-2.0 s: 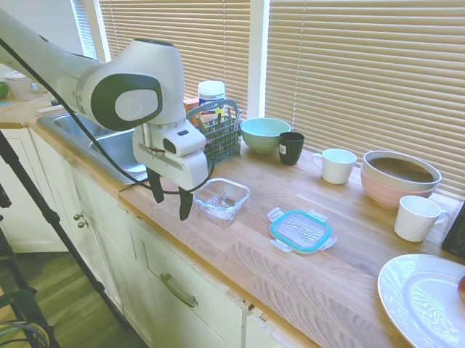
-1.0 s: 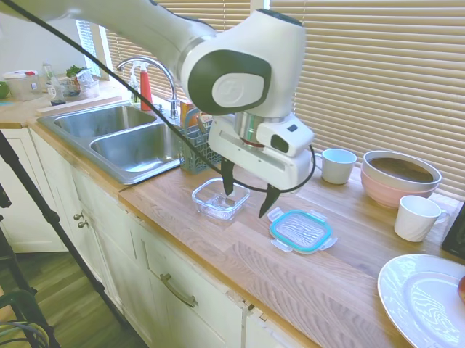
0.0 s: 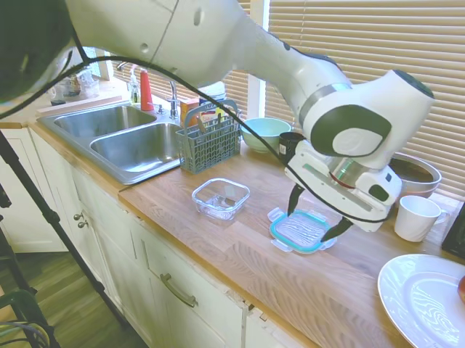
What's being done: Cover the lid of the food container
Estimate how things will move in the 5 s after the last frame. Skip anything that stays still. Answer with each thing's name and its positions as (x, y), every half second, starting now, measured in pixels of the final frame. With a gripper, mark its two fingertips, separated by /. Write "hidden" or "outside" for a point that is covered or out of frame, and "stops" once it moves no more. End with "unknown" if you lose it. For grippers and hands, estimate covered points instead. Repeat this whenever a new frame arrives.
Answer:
clear lid with teal rim: (301, 231) (301, 231) (301, 231) (301, 231) (301, 231) (296, 229) (292, 226) (289, 225) (283, 221) (271, 215) (258, 204)
gripper: (320, 233)/(290, 211) (334, 248)/(304, 224) (335, 247)/(307, 224) (333, 245)/(305, 222) (332, 245)/(305, 221) (328, 244)/(305, 224) (321, 241)/(311, 231) (315, 235)/(314, 235) (308, 220)/(308, 220) (290, 200)/(290, 200) (266, 185)/(266, 185)

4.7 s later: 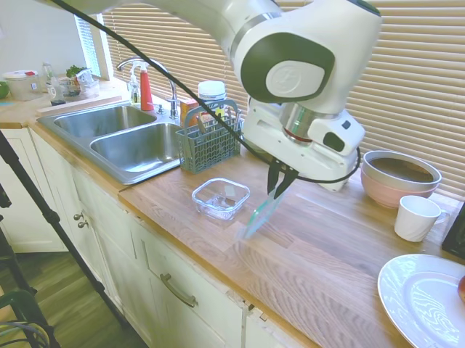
clear lid with teal rim: (263, 212) (254, 196) (245, 186) (236, 178) (234, 183) (230, 184) (229, 185) (227, 187) (226, 188) stops
gripper: (275, 192)/(275, 192) (262, 175)/(262, 175) (248, 156)/(247, 156) (235, 145)/(235, 145) (224, 153)/(224, 153) (217, 156)/(217, 156) (211, 171)/(211, 171) (205, 176)/(205, 176) (206, 182)/(206, 182) (202, 175)/(202, 175) (200, 180)/(200, 180)

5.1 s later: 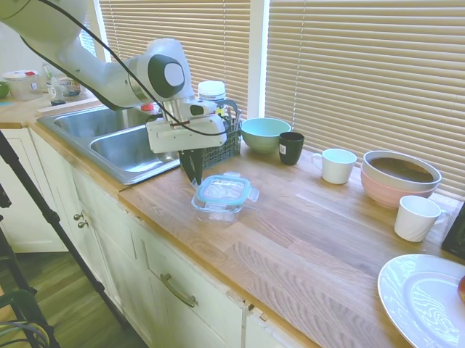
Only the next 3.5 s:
clear lid with teal rim: (223, 191) (222, 192) (219, 194) (217, 195) (222, 197) (228, 199) stops
square glass food container: (218, 202) (217, 202) (217, 202) (217, 202) (222, 204) (228, 205) stops
gripper: (200, 179)/(200, 179) (197, 176)/(197, 176) (195, 181)/(195, 181) (191, 183)/(191, 183) (195, 184)/(195, 184) (204, 185)/(204, 185) (212, 181)/(203, 182) (217, 166)/(195, 163)

